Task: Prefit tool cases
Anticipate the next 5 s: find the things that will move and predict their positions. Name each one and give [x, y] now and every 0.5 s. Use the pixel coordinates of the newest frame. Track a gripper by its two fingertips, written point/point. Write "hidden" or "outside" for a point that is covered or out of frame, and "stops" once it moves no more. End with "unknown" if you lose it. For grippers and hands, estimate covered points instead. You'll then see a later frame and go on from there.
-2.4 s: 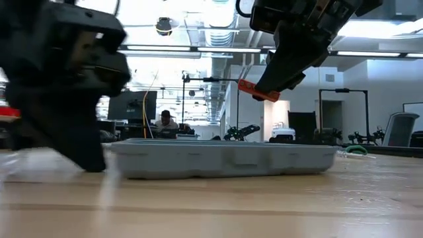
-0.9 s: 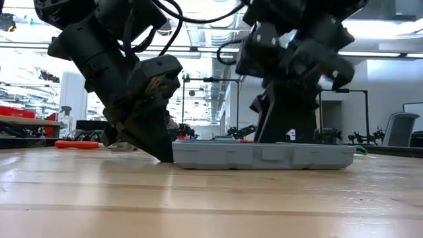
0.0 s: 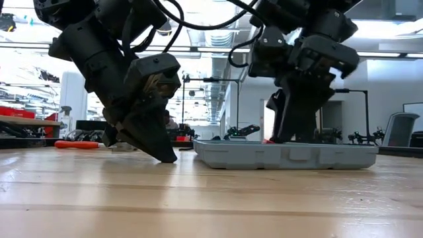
gray plastic tool case: [286, 155] [286, 155] [286, 155] [287, 155] [288, 155] [285, 155] [272, 155] [272, 155] [280, 156] [283, 156] [277, 155]
left gripper: [171, 162]/[175, 159] [202, 152]/[206, 149] [233, 142]/[237, 139] [249, 140]/[254, 137] [256, 143]/[261, 141] [246, 138]/[250, 136] [210, 120]/[213, 118] [199, 132]/[204, 129] [204, 139]/[209, 135] [210, 142]/[215, 139] [211, 142]/[215, 139]
right gripper: [278, 142]/[272, 140] [303, 145]/[297, 143] [328, 148]/[322, 146] [338, 149]/[332, 147] [337, 149]/[331, 147] [324, 139]/[319, 137] [293, 114]/[288, 110] [275, 123]/[271, 119] [277, 120]/[272, 116] [280, 119]/[275, 114] [277, 126]/[272, 121]

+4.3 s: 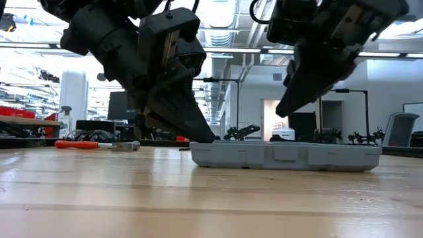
gray plastic tool case: [286, 156] [279, 155] [273, 155] [268, 154] [268, 155] [263, 154] [255, 152] [258, 153] [258, 153] [259, 153] [261, 154]
right gripper: [282, 116]/[276, 112] [278, 123]/[273, 119] [275, 130]/[270, 125] [271, 137]/[265, 132] [263, 141]/[257, 138] [260, 145]/[254, 142] [259, 147]/[254, 144] [242, 121]/[238, 118] [256, 127]/[252, 123] [269, 143]/[263, 139] [259, 145]/[254, 142]

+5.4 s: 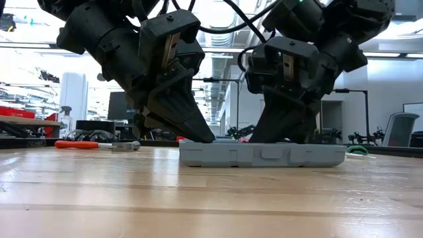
left gripper: [209, 142]/[214, 139] [211, 142]/[216, 139] [218, 139]/[223, 136] [228, 136]/[233, 133] [235, 141]/[240, 138] [242, 146]/[247, 144] [245, 145]/[250, 143] [242, 140]/[247, 136] [238, 137]/[242, 133] [242, 141]/[246, 137] [246, 145]/[250, 142]
right gripper: [253, 145]/[249, 142] [267, 141]/[262, 138] [285, 138]/[280, 134] [297, 145]/[292, 143] [298, 146]/[292, 143] [299, 146]/[293, 143] [297, 145]/[291, 143] stops

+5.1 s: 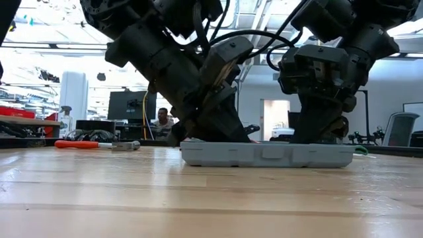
gray plastic tool case: [267, 154] [263, 155] [259, 155] [249, 155] [240, 155] [256, 155] [267, 155] stops
left gripper: [247, 145]/[251, 143] [243, 146]/[248, 143] [240, 146]/[245, 144] [228, 137]/[233, 135] [170, 141]/[174, 138] [150, 152]/[155, 148] [156, 149]/[162, 145] [157, 149]/[162, 145] [156, 147]/[161, 143] [154, 144]/[159, 140] [151, 141]/[157, 137]
right gripper: [294, 145]/[289, 143] [295, 143]/[290, 140] [296, 141]/[291, 137] [295, 138]/[290, 133] [288, 133]/[283, 129] [294, 140]/[289, 136] [296, 138]/[291, 134] [250, 58]/[248, 61] [221, 21]/[221, 29] [222, 43]/[222, 51] [223, 65]/[222, 73]

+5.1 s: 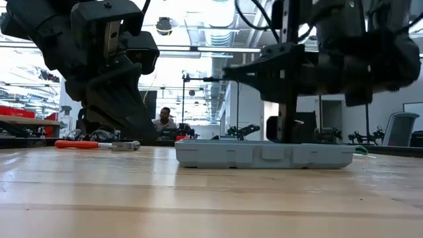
left gripper: [151, 141]/[157, 137] [180, 114]/[186, 109] [210, 87]/[215, 81] [266, 123]/[272, 117] [271, 135]/[276, 131] [265, 136]/[270, 132] [255, 94]/[259, 90] [178, 72]/[182, 69] [155, 105]/[159, 101] [159, 109]/[164, 105] [167, 102]/[171, 99]
right gripper: [223, 69]/[222, 77] [252, 107]/[250, 110] [282, 145]/[277, 142] [286, 145]/[280, 142] [284, 143]/[278, 140] [279, 145]/[274, 141] [273, 110]/[268, 106] [314, 86]/[309, 82] [285, 125]/[280, 121] [274, 123]/[268, 118] [272, 106]/[267, 101]

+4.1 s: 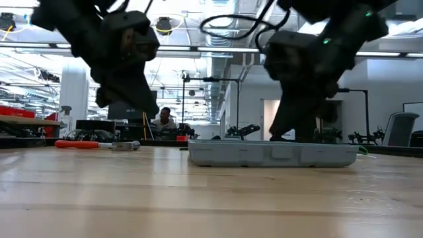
gray plastic tool case: [273, 153] [273, 153] [273, 153] [273, 153] [277, 159] [281, 163] stops
left gripper: [153, 114]/[158, 110] [161, 108]/[165, 104] [169, 101]/[173, 97] [174, 92]/[178, 89] [165, 104]/[169, 101] [159, 117]/[163, 113] [174, 107]/[178, 103] [188, 98]/[192, 95] [207, 116]/[211, 113] [216, 136]/[222, 133] [213, 134]/[218, 132]
right gripper: [275, 136]/[270, 132] [273, 119]/[268, 115] [271, 102]/[267, 98] [265, 114]/[260, 110] [254, 132]/[249, 127] [255, 106]/[251, 102] [263, 104]/[259, 100] [261, 106]/[257, 103] [263, 109]/[257, 103] [265, 110]/[258, 104] [263, 113]/[256, 107]

